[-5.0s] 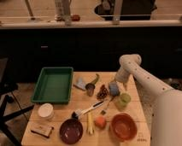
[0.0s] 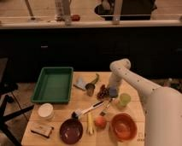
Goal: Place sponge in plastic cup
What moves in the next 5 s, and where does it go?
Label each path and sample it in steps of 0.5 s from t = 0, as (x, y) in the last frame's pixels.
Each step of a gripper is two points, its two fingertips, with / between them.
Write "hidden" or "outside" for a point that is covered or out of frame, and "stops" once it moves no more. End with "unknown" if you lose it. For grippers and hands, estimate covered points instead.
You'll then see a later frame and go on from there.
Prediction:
blue sponge: (113, 91) (113, 91) (113, 91) (112, 91) (112, 91) (112, 90) (113, 89) (113, 87) (114, 86) stops
robot's right gripper: (112, 91)/(111, 90) (111, 91)/(110, 90) (111, 91)/(109, 91) (110, 91)/(109, 91) (110, 91)/(109, 91) (111, 91)/(110, 90) (114, 88)/(113, 88) (113, 86)/(112, 86) (113, 85)/(111, 85) stops

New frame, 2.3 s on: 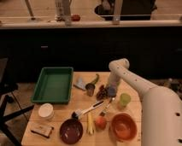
blue sponge: (112, 91) (112, 89) (113, 88) (113, 86) (114, 86) (114, 85) (115, 85) (117, 84) (119, 85) (119, 86) (119, 88)
robot's right gripper: (111, 91)/(110, 90) (114, 90)/(113, 89) (113, 87)/(112, 86) (113, 86)/(112, 85) (112, 85)/(111, 84) (113, 85)/(112, 84) (114, 84)/(113, 84) (116, 83)/(114, 83) (119, 83)/(118, 83) (121, 83)/(120, 82) (123, 83)/(122, 82)

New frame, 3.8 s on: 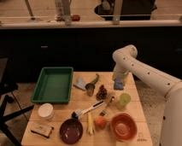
blue sponge: (119, 84) (119, 86) (119, 87) (119, 89) (120, 90) (120, 92) (120, 94) (120, 95) (120, 97) (117, 97) (115, 98)
robot's right gripper: (117, 83)/(116, 83) (120, 83)/(119, 83) (122, 83)/(121, 82) (124, 83)/(123, 83) (125, 88)/(123, 87) (125, 92)/(124, 91) (124, 94)/(123, 93) (125, 97)/(119, 93) (120, 96)/(118, 95) (116, 97)/(114, 95) (116, 97)/(112, 94)

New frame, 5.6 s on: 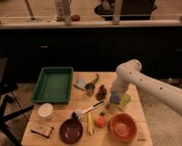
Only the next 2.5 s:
blue sponge: (115, 97) (118, 96) (122, 96) (124, 95) stops
robot's right gripper: (117, 98)/(110, 94) (117, 95)/(116, 95) (121, 94)/(120, 93) (125, 94)/(124, 94) stops

